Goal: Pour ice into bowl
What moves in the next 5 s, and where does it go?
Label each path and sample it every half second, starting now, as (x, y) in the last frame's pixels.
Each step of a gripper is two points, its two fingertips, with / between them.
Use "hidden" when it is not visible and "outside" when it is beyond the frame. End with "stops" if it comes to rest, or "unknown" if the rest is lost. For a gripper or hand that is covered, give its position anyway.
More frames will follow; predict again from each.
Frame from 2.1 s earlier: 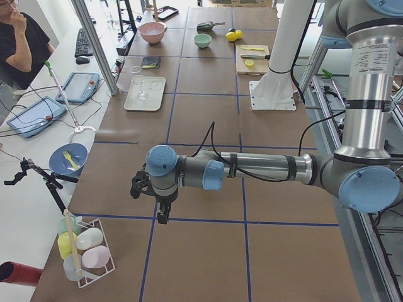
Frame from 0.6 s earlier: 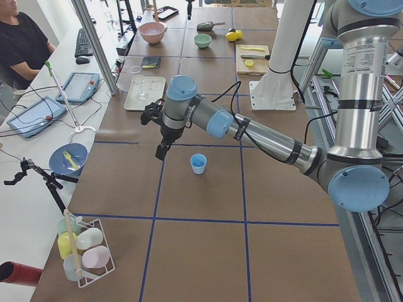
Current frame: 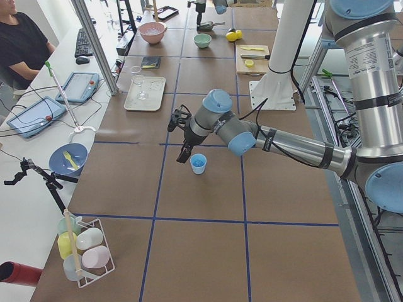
green bowl: (202, 40) (203, 40) (205, 40) (206, 40) (206, 43) (205, 55) (205, 69) (205, 88) (204, 97) (202, 104) (200, 111)
robot's left gripper: (178, 161)/(185, 144) (183, 156)/(188, 139) (185, 157)/(190, 140) (187, 156)/(191, 139) (193, 158)/(196, 141) (201, 160)/(203, 143) (208, 164)/(208, 148) (206, 169)/(206, 153) (202, 171)/(202, 155) (199, 172)/(198, 157) (198, 174)/(198, 159)
robot's right gripper: (197, 30)/(198, 27) (203, 38)/(203, 34) (204, 41)/(204, 39) (206, 38)/(206, 38) (205, 40)/(205, 39) (205, 51)/(205, 50) (209, 67)/(210, 67) (209, 85)/(209, 84) (208, 99)/(208, 98) (205, 104)/(205, 104) (203, 107)/(203, 107)

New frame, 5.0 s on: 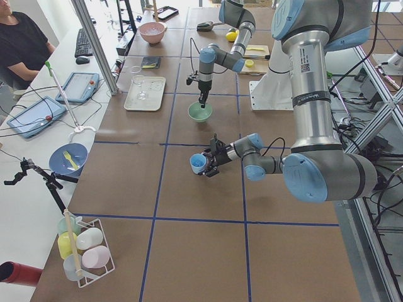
light blue cup: (198, 164) (198, 165) (198, 165) (197, 165) (196, 152) (196, 137) (195, 121) (194, 109) stops
robot's left gripper: (198, 174)/(197, 159) (197, 174)/(196, 159) (196, 174)/(196, 160) (195, 174)/(194, 164) (193, 162)/(194, 151) (193, 146)/(194, 136) (192, 130)/(193, 121) (190, 115)/(192, 108) (185, 110)/(188, 108) (184, 109)/(187, 113) (186, 108)/(189, 115)
robot's right gripper: (203, 107)/(203, 107) (202, 108)/(202, 108) (199, 110)/(202, 104) (197, 106)/(201, 99) (194, 85)/(199, 80) (199, 72)/(203, 68) stops

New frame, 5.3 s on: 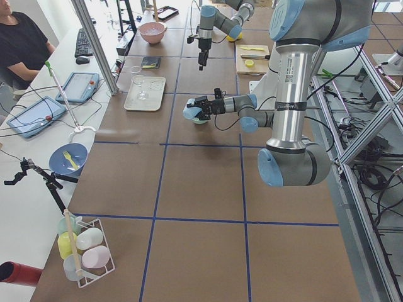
light blue cup: (191, 109) (191, 109) (191, 108) (191, 106) (191, 105) (191, 103) (192, 102) (192, 101) (195, 96) (198, 99) (199, 110)
robot's left gripper: (186, 107)/(189, 116) (186, 104)/(188, 115) (186, 104)/(188, 114) (186, 101)/(188, 113) (186, 98)/(187, 111) (186, 97)/(187, 110) (186, 96)/(187, 109) (187, 95)/(188, 107) (189, 92)/(193, 102) (191, 96)/(197, 103) (194, 111)/(201, 112)

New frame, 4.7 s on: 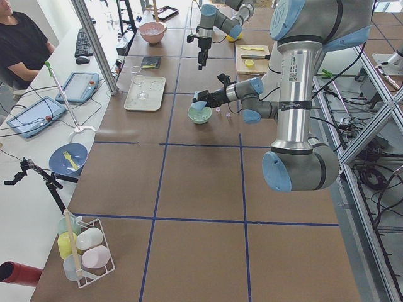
light blue cup: (199, 101) (199, 119) (198, 138) (197, 151) (194, 155) (192, 161) (193, 163) stops
robot's left gripper: (193, 102)/(200, 107) (195, 123)/(201, 122) (194, 144)/(199, 139) (192, 160)/(194, 151) (188, 165)/(189, 154) (187, 169)/(188, 158) (189, 174)/(190, 164) (190, 176)/(192, 166) (191, 170)/(193, 160) stops
robot's right gripper: (200, 70)/(203, 66) (200, 70)/(203, 66) (200, 70)/(203, 67) (202, 73)/(205, 69) (202, 73)/(206, 70) (202, 77)/(205, 73) (199, 92)/(203, 86) (198, 102)/(201, 95) (201, 108)/(204, 101) (203, 109)/(204, 106) (202, 107)/(202, 107)

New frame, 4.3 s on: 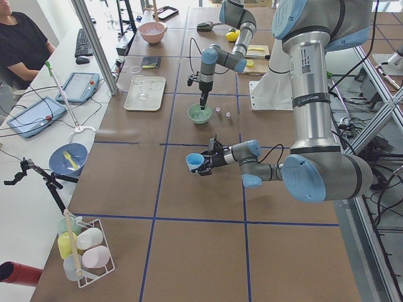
green bowl: (200, 113) (198, 111) (196, 109) (193, 106) (190, 102) (194, 86) (199, 68) (202, 55) (204, 44) (205, 38) (206, 40)
robot's left gripper: (191, 171)/(193, 160) (191, 172)/(193, 162) (192, 172)/(193, 162) (192, 174)/(194, 160) (192, 171)/(194, 157) (185, 161)/(188, 147) (168, 160)/(175, 147) (141, 160)/(152, 151) (132, 168)/(145, 159) (132, 178)/(145, 167) (133, 180)/(147, 169)
robot's right gripper: (202, 109)/(204, 104) (203, 108)/(203, 107) (200, 105)/(200, 105) (195, 100)/(195, 100) (192, 97)/(192, 96) (193, 88)/(193, 88) (200, 65)/(200, 65) (199, 47)/(199, 47) (200, 33)/(200, 33) (205, 36)/(205, 35) (204, 34)/(204, 31)

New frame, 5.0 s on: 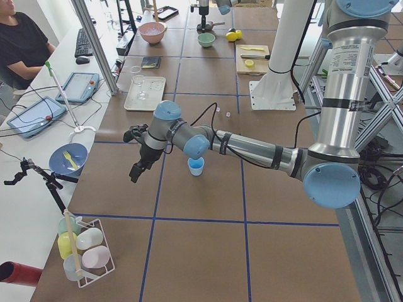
robot's left gripper: (134, 181)/(147, 169) (136, 197)/(151, 182) (148, 213)/(161, 194) (152, 219)/(162, 199) (157, 220)/(165, 198) stops
robot's right gripper: (203, 33)/(203, 30) (201, 20)/(199, 15) (201, 4)/outside (204, 2)/outside (202, 4)/(202, 1) stops

